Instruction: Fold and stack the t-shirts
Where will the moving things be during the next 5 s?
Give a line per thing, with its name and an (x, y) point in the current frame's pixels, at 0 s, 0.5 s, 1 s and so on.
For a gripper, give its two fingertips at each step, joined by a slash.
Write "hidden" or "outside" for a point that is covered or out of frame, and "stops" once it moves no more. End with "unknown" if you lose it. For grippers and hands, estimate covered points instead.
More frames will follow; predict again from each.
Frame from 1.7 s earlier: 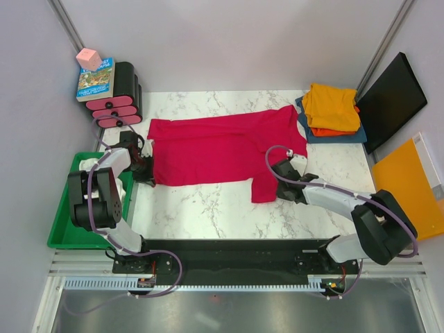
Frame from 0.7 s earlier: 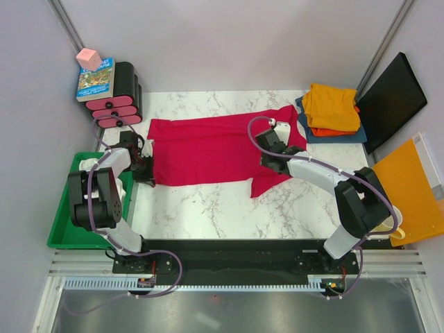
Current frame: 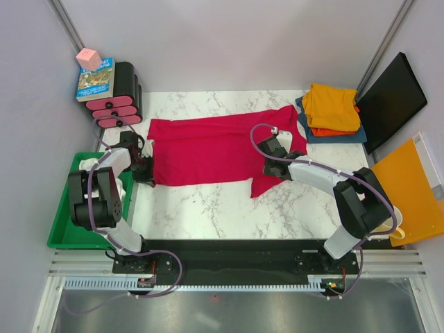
robot's left gripper: (154, 184)/(154, 184) (154, 184)/(154, 184) (154, 184)/(154, 184) (154, 184)/(154, 184) (154, 184)/(154, 184) (154, 184)/(154, 184) (154, 184)/(154, 184) (154, 184)/(154, 184) (152, 180)/(152, 180) (148, 176)/(148, 176) (149, 184)/(149, 184)
robot's right gripper: (270, 170)/(277, 171) (273, 178)/(275, 179) (270, 177)/(277, 179) (271, 177)/(275, 177) (269, 175)/(276, 176) (271, 173)/(278, 174) (273, 171)/(277, 172) (274, 170)/(274, 170) (288, 159)/(288, 159) (310, 176)/(310, 176) (317, 184)/(317, 184)

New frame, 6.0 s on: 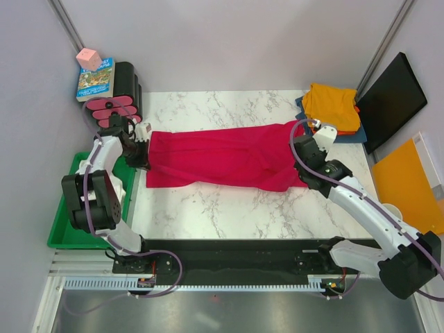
crimson t-shirt: (229, 157) (229, 154) (228, 150) (228, 147) (230, 148) (233, 153) (233, 158) stops
robot's left gripper: (150, 169)/(150, 169) (148, 155)/(148, 155) (145, 145)/(145, 145) (147, 149)/(147, 149) (141, 145)/(141, 145) (142, 169)/(142, 169) (141, 174)/(141, 174) (145, 168)/(145, 168) (149, 160)/(149, 160) (152, 160)/(153, 160) (140, 148)/(159, 149)
robot's right gripper: (306, 159)/(306, 159) (313, 143)/(313, 143) (314, 130)/(314, 130) (307, 122)/(307, 122) (325, 135)/(325, 135) (336, 150)/(336, 150) (338, 158)/(338, 158) (325, 148)/(325, 148) (311, 139)/(311, 139) (304, 135)/(304, 135) (294, 128)/(309, 132)

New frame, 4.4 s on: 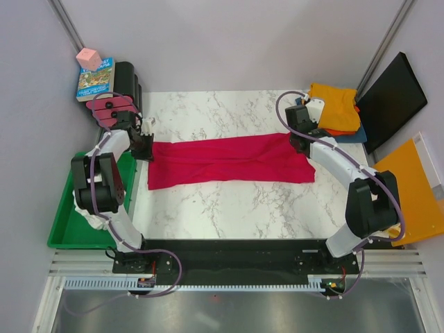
robot's left gripper: (153, 160)/(153, 160) (140, 150)/(160, 151) (164, 163)/(167, 163) (164, 166)/(168, 167) (164, 168)/(168, 168) (166, 170)/(167, 170) (166, 170)/(168, 170) (161, 165)/(170, 166) (163, 139)/(168, 139) (161, 141)/(167, 141) (155, 151)/(162, 152)
robot's right gripper: (305, 136)/(305, 136) (294, 125)/(310, 130) (286, 157)/(293, 158) (280, 165)/(291, 166) (279, 159)/(283, 160) (279, 156)/(279, 156) (265, 137)/(269, 138) (259, 123)/(273, 125) (270, 166)/(270, 166) (271, 179)/(271, 179) (263, 159)/(267, 160)

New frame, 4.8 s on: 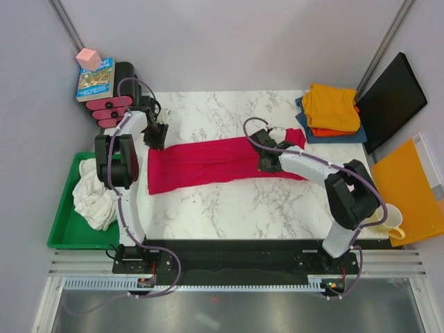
crimson t-shirt: (228, 161) (229, 162) (228, 159) (220, 157) (220, 154) (219, 154) (219, 154) (218, 154) (212, 160) (224, 167) (226, 167)
robot's left gripper: (158, 150)/(163, 151) (148, 141)/(156, 141) (160, 165)/(165, 166) (169, 196)/(172, 198) (179, 214)/(182, 217) (174, 157)/(180, 161) (160, 158)/(164, 159) (154, 164)/(158, 166) (159, 190)/(162, 192) (189, 218)/(191, 222) (194, 200)/(197, 205)
robot's right gripper: (268, 168)/(268, 168) (273, 154)/(277, 156) (275, 150)/(279, 151) (266, 133)/(271, 133) (256, 123)/(263, 125) (264, 99)/(273, 102) (277, 159)/(279, 160) (270, 149)/(274, 150) (261, 132)/(266, 133) (252, 130)/(259, 132) (264, 122)/(272, 124)

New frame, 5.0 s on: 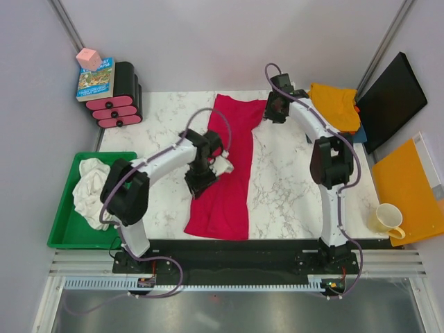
crimson t-shirt: (226, 167) (226, 167) (226, 167) (244, 164) (247, 164) (246, 163) (240, 160) stops
robot's left gripper: (193, 194)/(197, 199) (200, 172)/(202, 174) (207, 178)/(209, 180) (203, 184)/(205, 185) (200, 174)/(202, 175) (180, 164)/(182, 165) (177, 169)/(180, 170) (153, 150)/(156, 151) (153, 165)/(160, 167) (155, 156)/(172, 162) (153, 159)/(172, 164)
robot's right gripper: (265, 120)/(273, 122) (246, 163)/(246, 163) (251, 171)/(251, 171) (270, 162)/(270, 162) (261, 160)/(265, 160) (246, 183)/(247, 183) (233, 176)/(235, 176) (282, 134)/(290, 134) (336, 149)/(350, 152) (341, 150)/(358, 155) (331, 158)/(349, 163)

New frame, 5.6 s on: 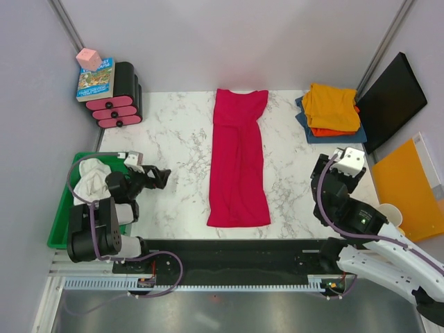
robot's left gripper: (152, 165)/(170, 169) (158, 160)/(176, 170) (148, 157)/(168, 159) (148, 157)/(168, 158) (148, 157)/(168, 158) (159, 133)/(183, 135) (179, 196)/(201, 190) (204, 221)/(210, 221) (207, 221)/(215, 222) (211, 223)/(211, 223) (211, 223)/(211, 223)
robot's right gripper: (324, 159)/(346, 165) (309, 161)/(332, 167) (307, 161)/(332, 168) (296, 162)/(322, 167) (284, 156)/(311, 158) (288, 159)/(316, 160) (290, 164)/(317, 166) (284, 185)/(305, 187) (280, 189)/(302, 190) (277, 198)/(298, 199) (266, 213)/(285, 214)

